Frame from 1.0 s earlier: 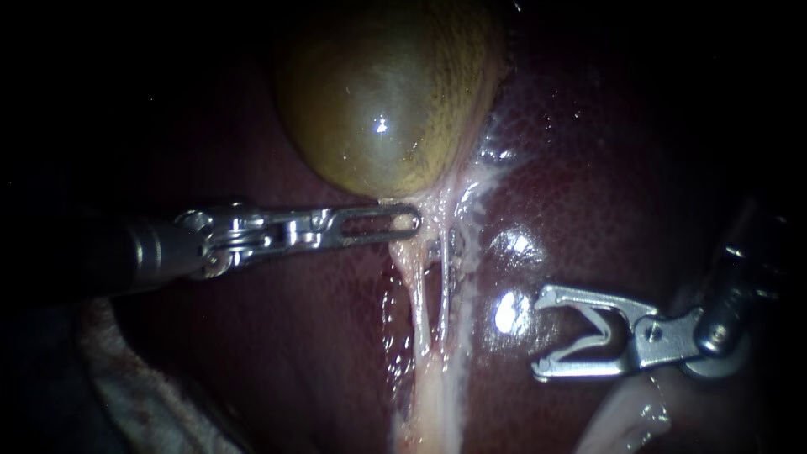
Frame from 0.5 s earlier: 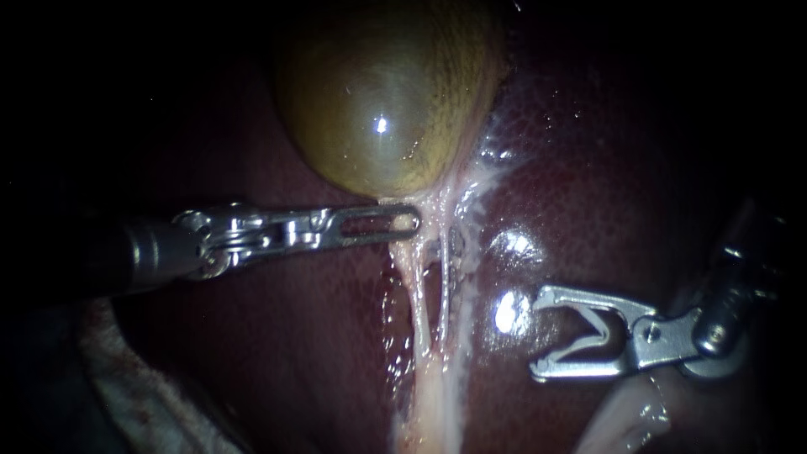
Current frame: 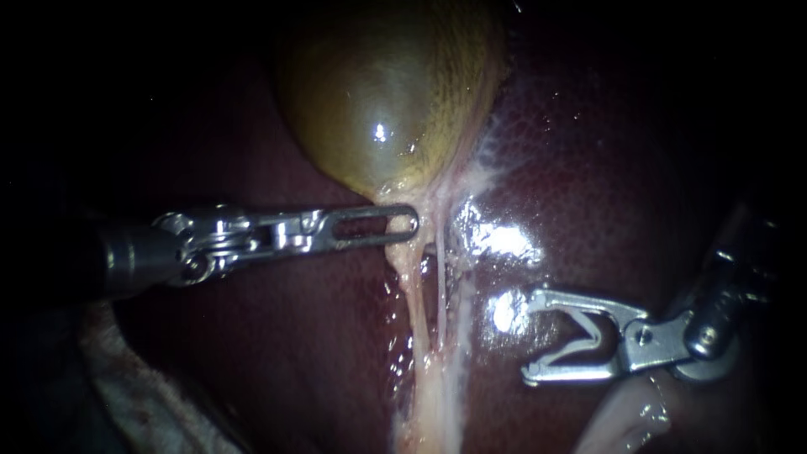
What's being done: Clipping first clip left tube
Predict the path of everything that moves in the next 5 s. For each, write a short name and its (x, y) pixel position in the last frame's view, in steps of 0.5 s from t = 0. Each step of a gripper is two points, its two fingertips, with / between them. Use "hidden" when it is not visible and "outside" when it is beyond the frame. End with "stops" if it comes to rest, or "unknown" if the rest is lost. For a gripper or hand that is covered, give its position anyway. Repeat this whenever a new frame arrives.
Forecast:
white surgical clip: (565, 339) (551, 343) (510, 346) (464, 335) (453, 333) (449, 337) (435, 343) (420, 348) stops
left gripper: (417, 218)/(415, 226) (417, 233)/(415, 240) stops
right gripper: (532, 296)/(523, 376) (518, 300)/(507, 380) (479, 305)/(468, 380) (440, 300)/(425, 367) (429, 298)/(415, 363) (427, 303)/(411, 367) (413, 310)/(398, 372) (398, 316)/(383, 378) (394, 319)/(379, 380) (390, 325)/(380, 373) (390, 333)/(385, 352)

